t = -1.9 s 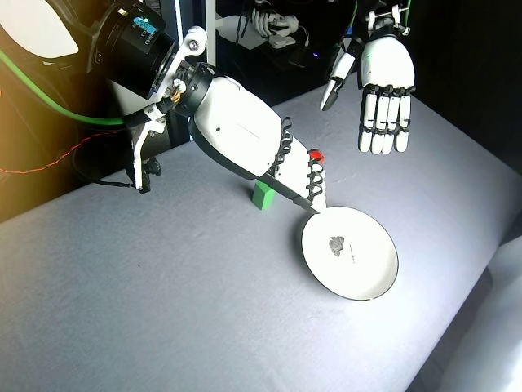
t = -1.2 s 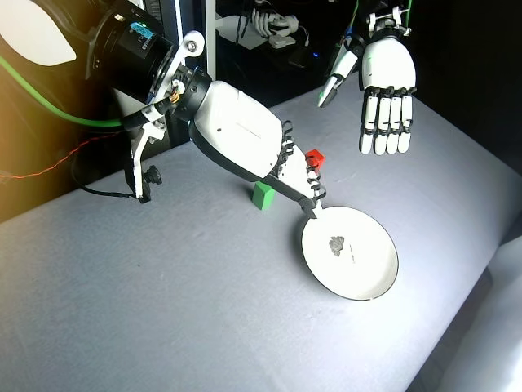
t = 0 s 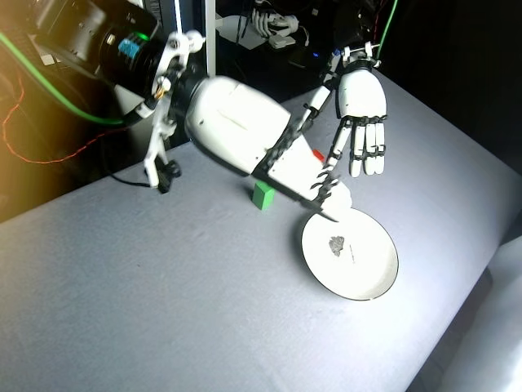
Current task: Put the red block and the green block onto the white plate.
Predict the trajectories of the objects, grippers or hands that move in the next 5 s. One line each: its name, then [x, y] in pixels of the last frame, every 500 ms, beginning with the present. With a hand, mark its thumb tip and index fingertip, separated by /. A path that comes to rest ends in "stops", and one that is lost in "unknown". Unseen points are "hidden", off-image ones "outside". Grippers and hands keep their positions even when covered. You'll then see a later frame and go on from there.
left robot hand: [271, 160]/[339, 198] [269, 162]/[333, 196] [266, 163]/[325, 196] [254, 178]/[300, 211] [255, 182]/[292, 208] [255, 185]/[287, 205] [255, 186]/[284, 203] [256, 187]/[281, 201] [257, 188]/[277, 199] stops
right robot hand: [293, 142]/[323, 174] [301, 149]/[328, 180] [297, 149]/[321, 176] [299, 150]/[321, 177] [299, 153]/[322, 179] [298, 157]/[320, 182] [295, 160]/[316, 184] stops

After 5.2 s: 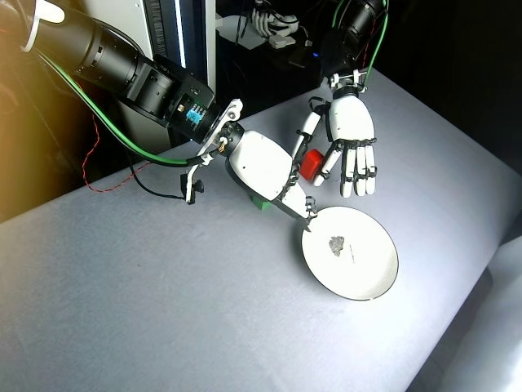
red block: [312, 164] [312, 164] [312, 164] [312, 164] [312, 164] [320, 167] [330, 170] [341, 173] [351, 187] [360, 201] [368, 212]
green block: [263, 194] [263, 194] [263, 194] [263, 194] [263, 194] [274, 195] [288, 195] [301, 195] hidden hidden hidden
left robot hand: [257, 188]/[275, 198] [257, 188]/[275, 198] [257, 188]/[275, 198] [257, 188]/[275, 198] [257, 188]/[275, 198] [267, 187]/[286, 197] [281, 186]/[301, 195] [294, 185]/[315, 194] [306, 207]/[328, 218] [318, 230]/[342, 242] [328, 247]/[360, 265]
right robot hand: [296, 161]/[316, 185] [297, 161]/[318, 184] [298, 161]/[320, 184] [298, 161]/[321, 185] [299, 162]/[321, 185] [309, 163]/[329, 186] [321, 165]/[339, 188] [333, 166]/[348, 189] [341, 182]/[360, 203] [349, 198]/[371, 216] [354, 211]/[386, 233]

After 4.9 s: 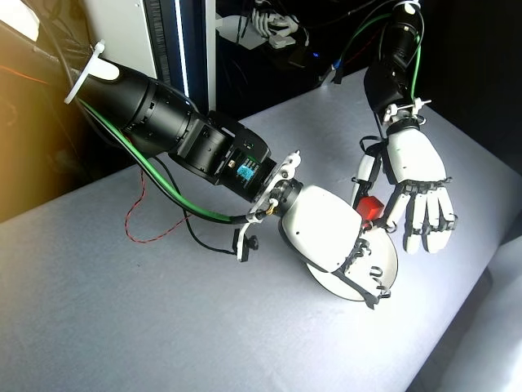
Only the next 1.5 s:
red block: [368, 212] hidden hidden [341, 229]
left robot hand: [328, 248]/[352, 261] [328, 243]/[388, 278] [318, 240]/[386, 273] [294, 227]/[365, 260]
right robot hand: [356, 211]/[380, 227] [345, 210]/[411, 255] [316, 159]/[360, 209] [299, 103]/[311, 147]

